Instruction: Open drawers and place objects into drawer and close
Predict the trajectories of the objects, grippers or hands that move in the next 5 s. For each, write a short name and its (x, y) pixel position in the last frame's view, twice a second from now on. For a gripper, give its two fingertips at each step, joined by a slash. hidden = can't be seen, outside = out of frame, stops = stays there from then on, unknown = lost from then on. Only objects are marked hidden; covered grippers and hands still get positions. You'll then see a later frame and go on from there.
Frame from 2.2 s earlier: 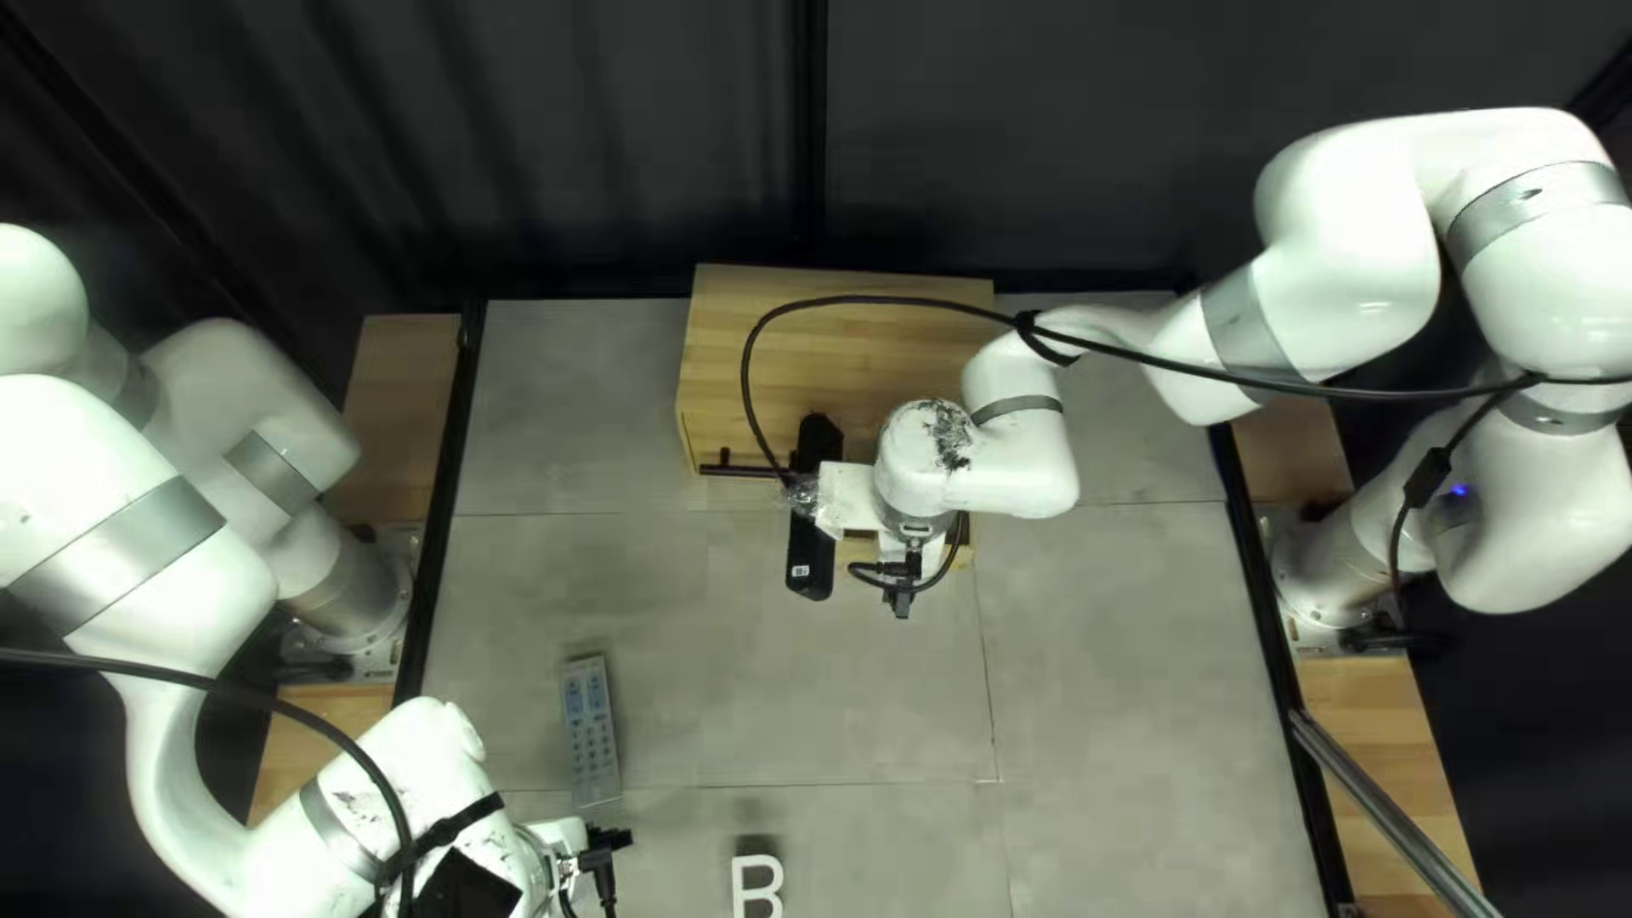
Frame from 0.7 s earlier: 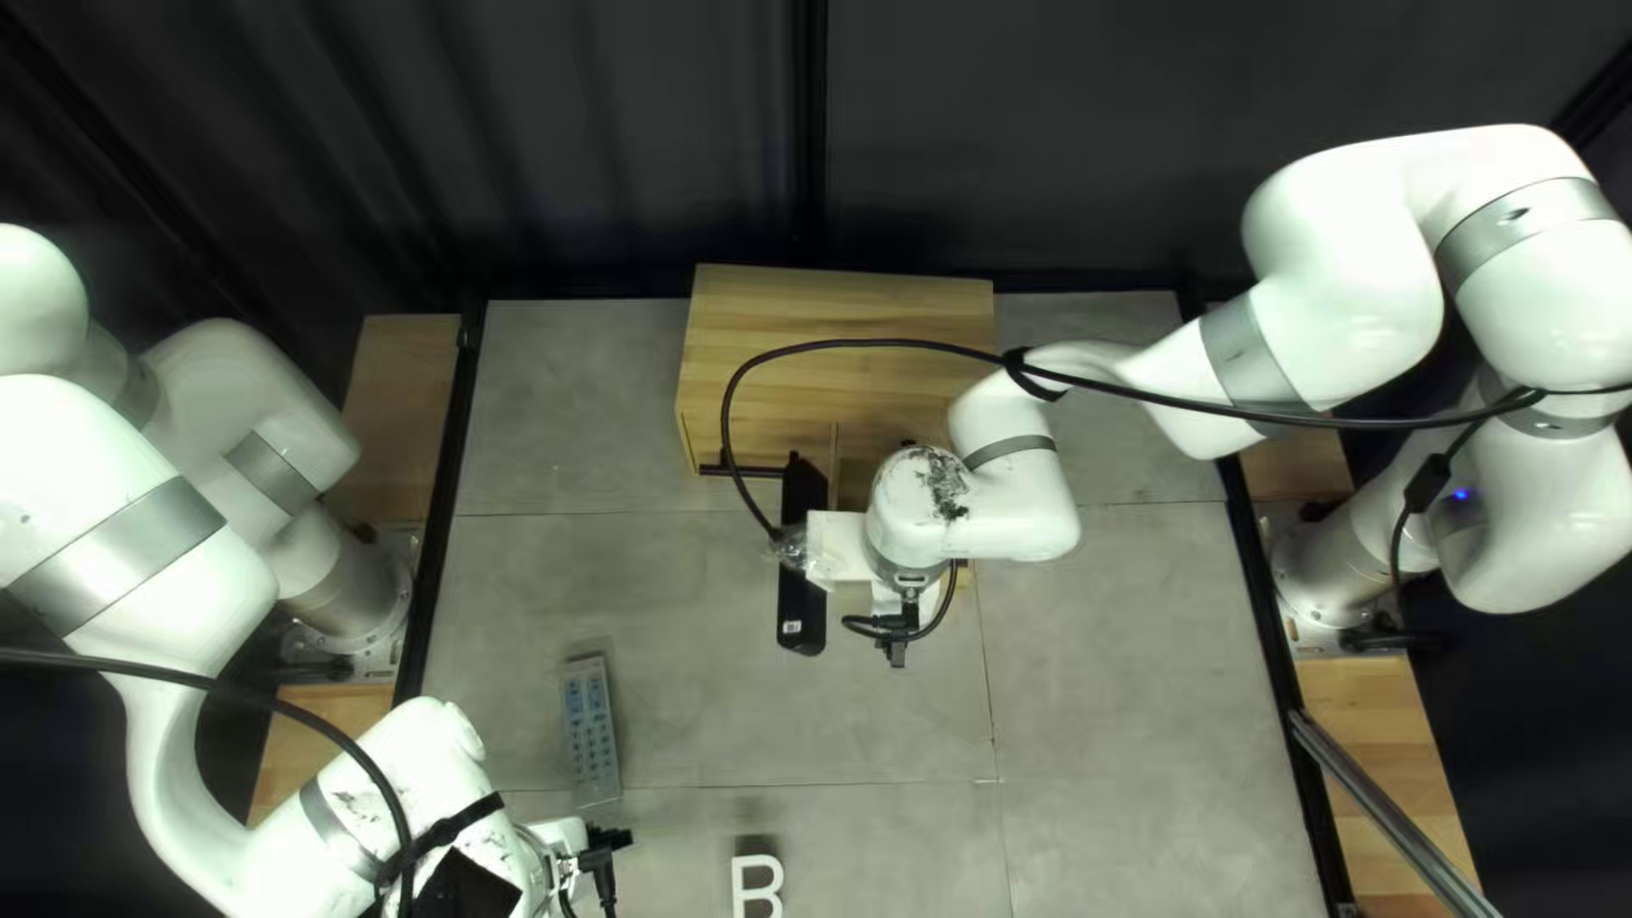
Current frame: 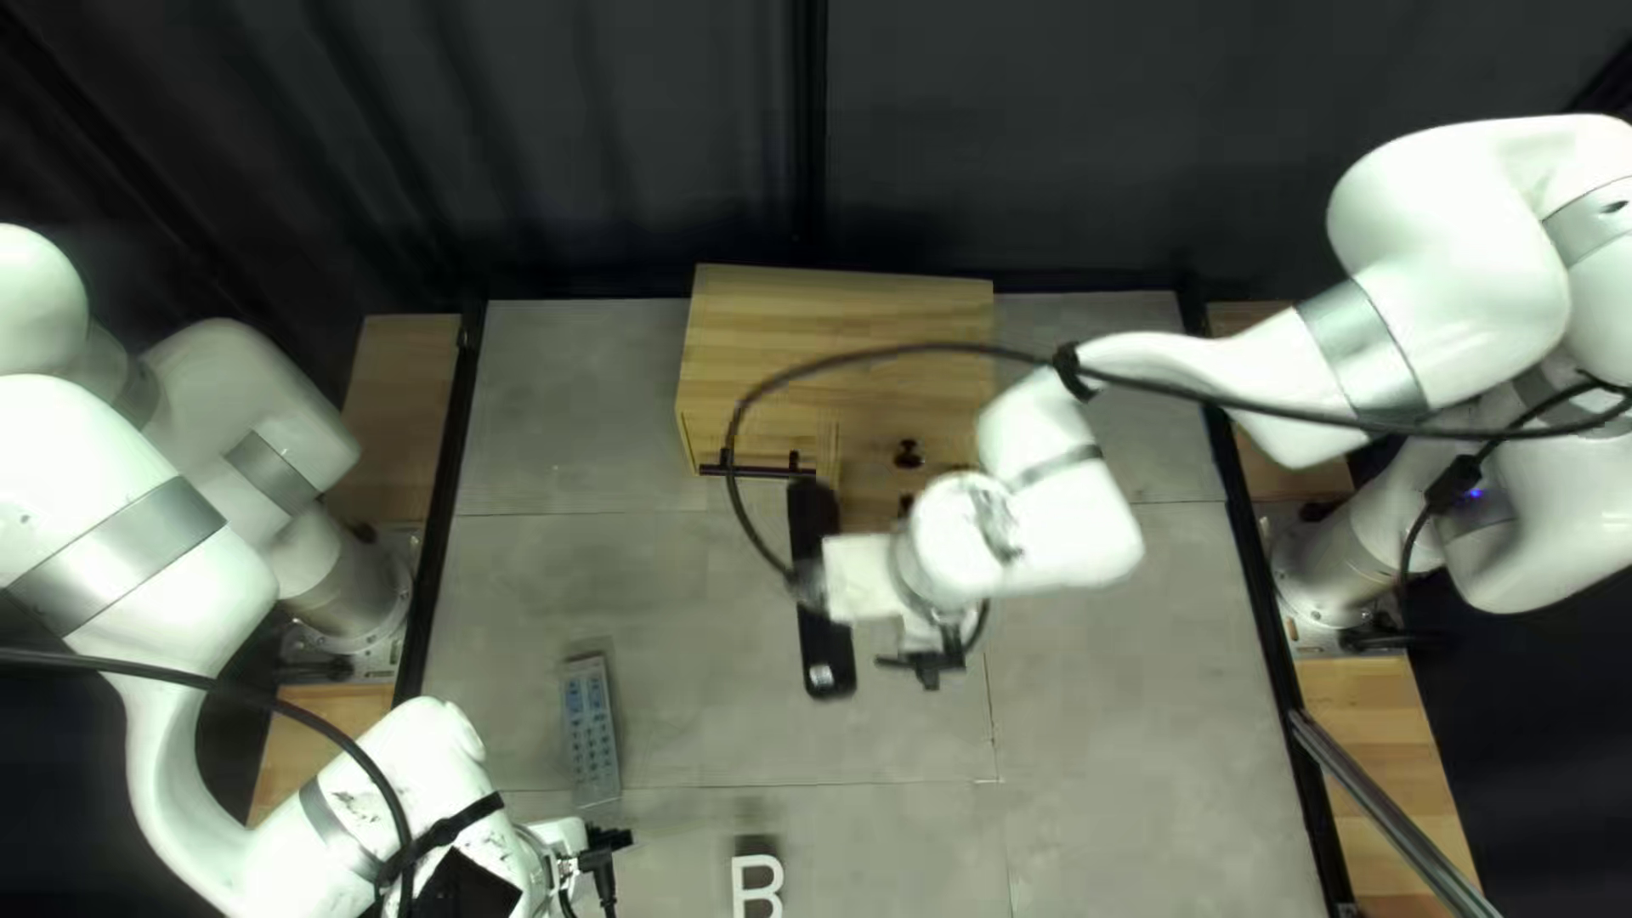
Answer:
left gripper: (556, 854)/(630, 839) (556, 854)/(630, 839) (556, 854)/(630, 839) (556, 854)/(630, 839) (556, 854)/(630, 839) (556, 854)/(630, 839) (556, 854)/(630, 839) (583, 868)/(659, 852) (611, 880)/(688, 863) (623, 909)/(700, 893) outside
right gripper: (890, 530)/(893, 594) (931, 567)/(940, 633) (957, 620)/(977, 687) (1029, 694)/(1056, 761) (1105, 765)/(1136, 831) (1125, 798)/(1159, 862) (1145, 831)/(1182, 893) (1153, 844)/(1191, 905) stops

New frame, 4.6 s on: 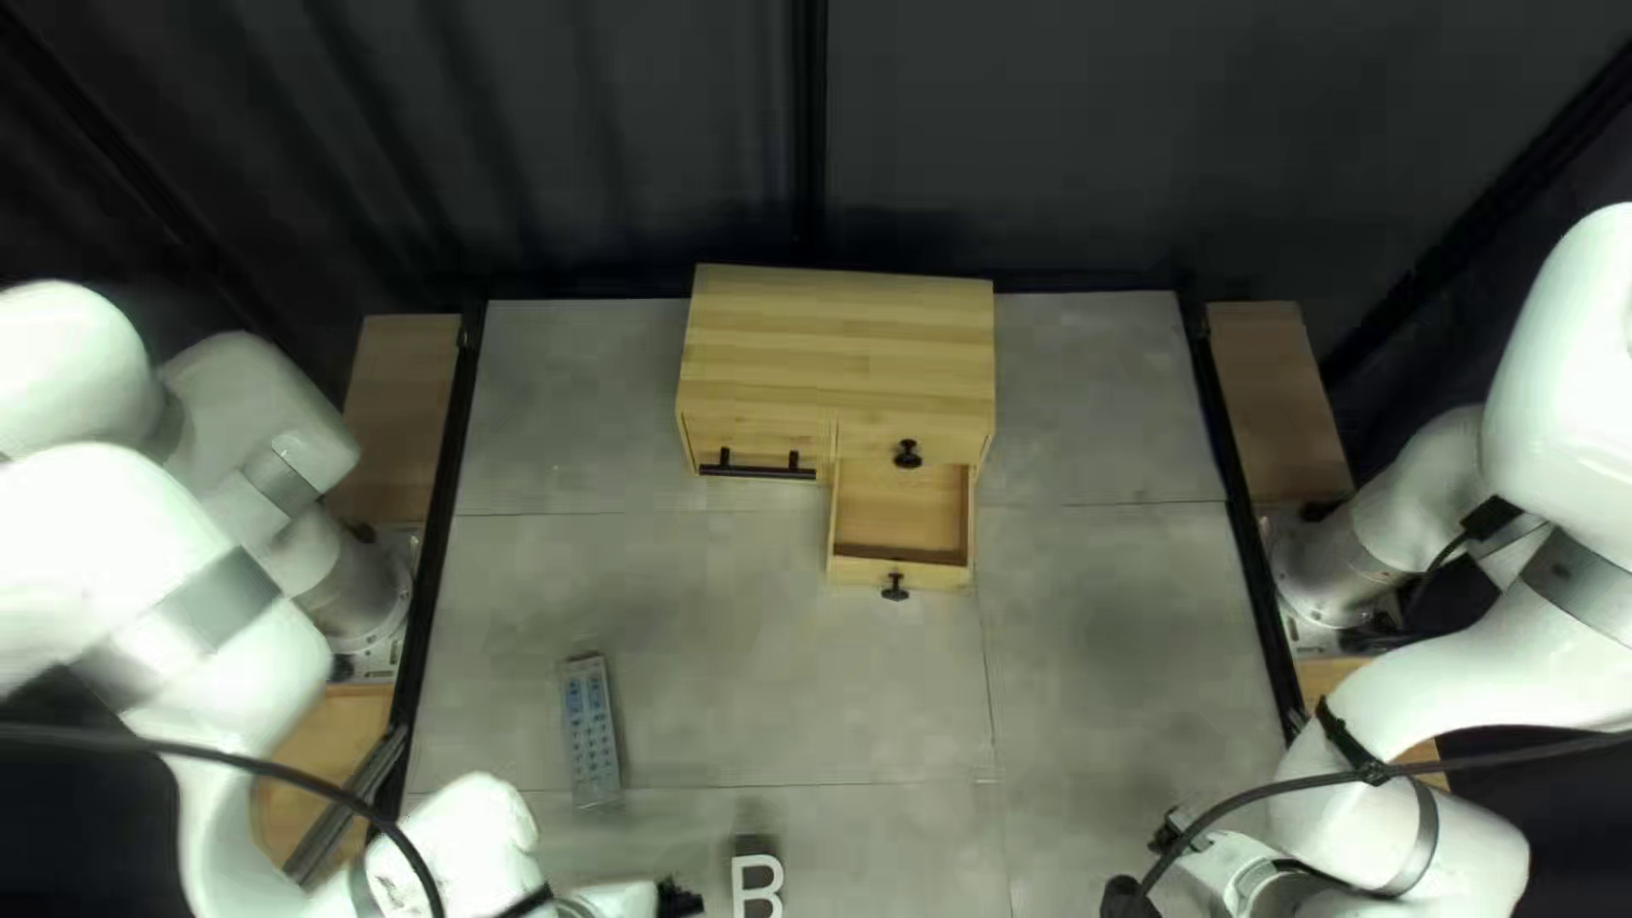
left gripper: (625, 915)/(701, 900) outside outside outside outside outside outside (773, 915)/(849, 898) (757, 898)/(829, 865) (754, 889)/(813, 853) (755, 890)/(803, 861)

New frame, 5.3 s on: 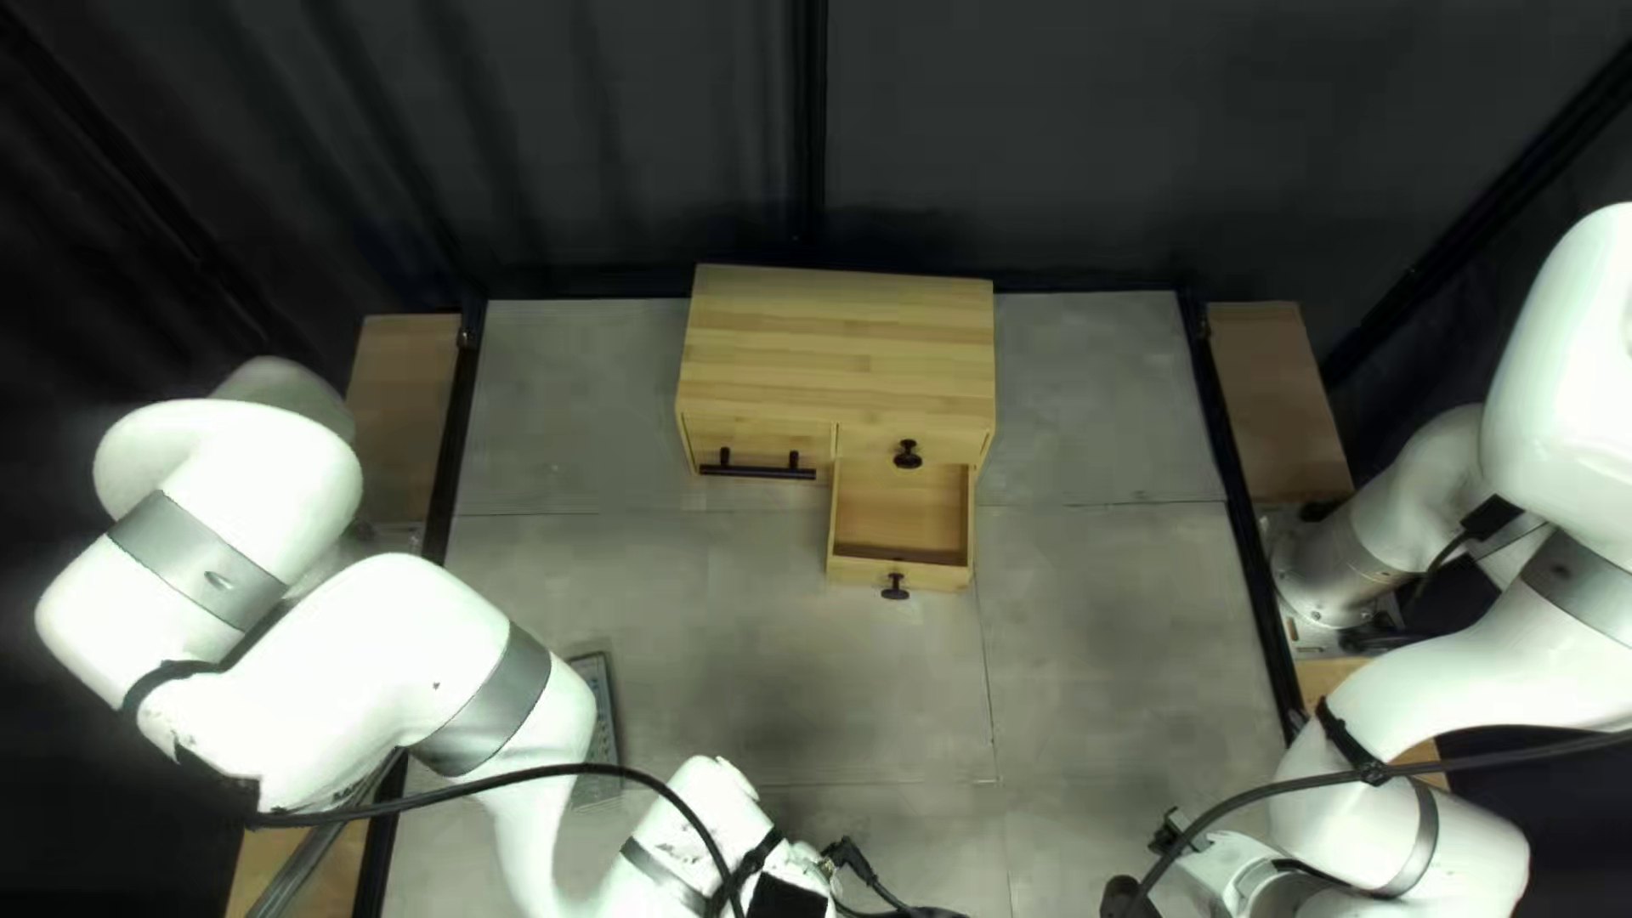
left gripper: (752, 892)/(796, 867) (741, 862)/(788, 846) (762, 726)/(810, 728) (832, 612)/(880, 620) (886, 559)/(933, 569) (897, 530)/(942, 537) (901, 528)/(945, 532) (904, 534)/(949, 537) (894, 536)/(948, 538) (881, 557)/(948, 559) (868, 579)/(947, 580)

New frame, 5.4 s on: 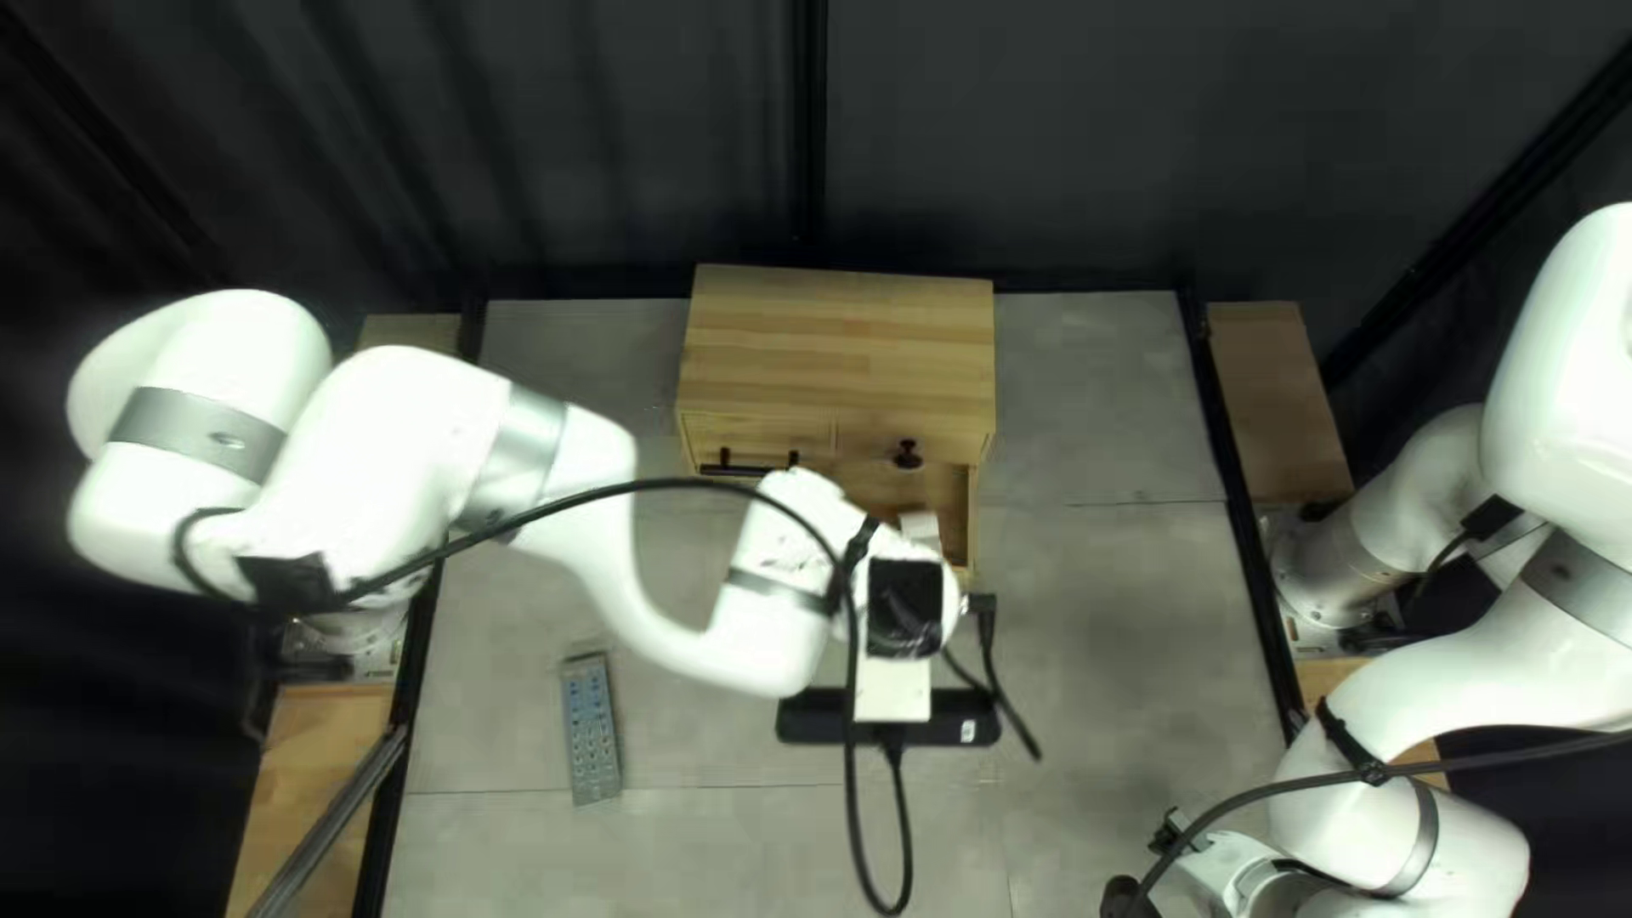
gray remote control: (589, 729) hidden hidden hidden (589, 729) (589, 729) (596, 729) (637, 732) (696, 740) hidden hidden
left gripper: (857, 597)/(946, 597) (768, 678)/(856, 673) (679, 758)/(766, 749) (619, 775)/(700, 762) (575, 774)/(651, 760) (562, 777)/(627, 766) (576, 777)/(624, 770) (613, 782)/(663, 780) (691, 759)/(745, 764) (772, 674)/(825, 681) (828, 609)/(882, 617)

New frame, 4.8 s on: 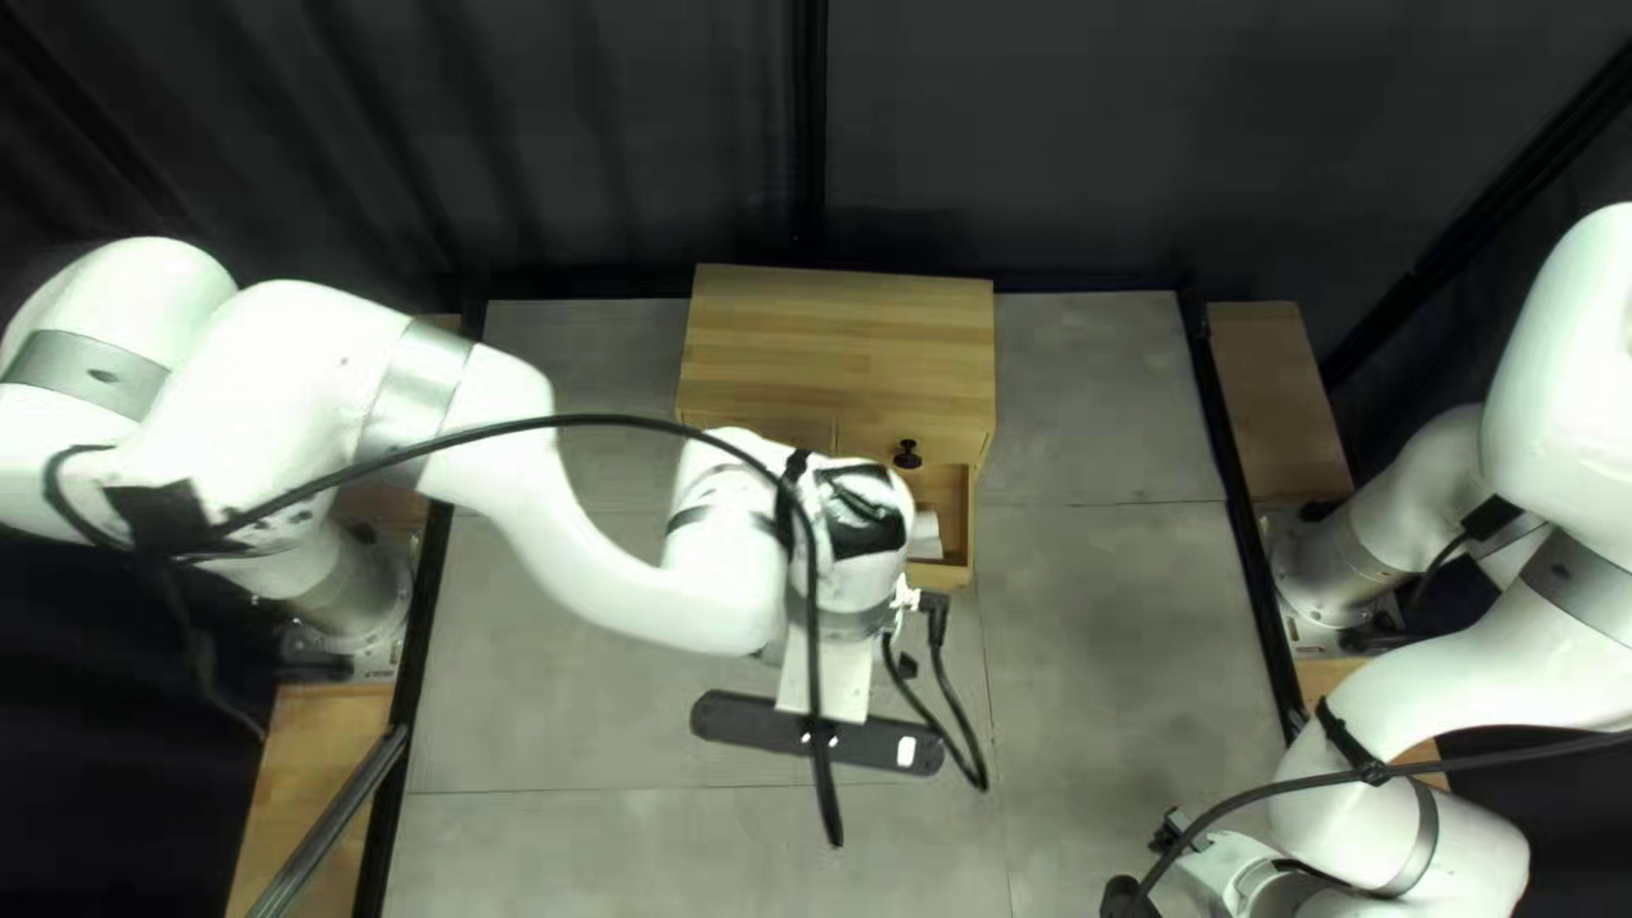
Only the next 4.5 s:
left gripper: (826, 617)/(880, 625) (831, 593)/(885, 599) (837, 568)/(890, 574) (841, 557)/(894, 562) (844, 554)/(897, 559) (847, 551)/(900, 556) (850, 545)/(903, 550) stops

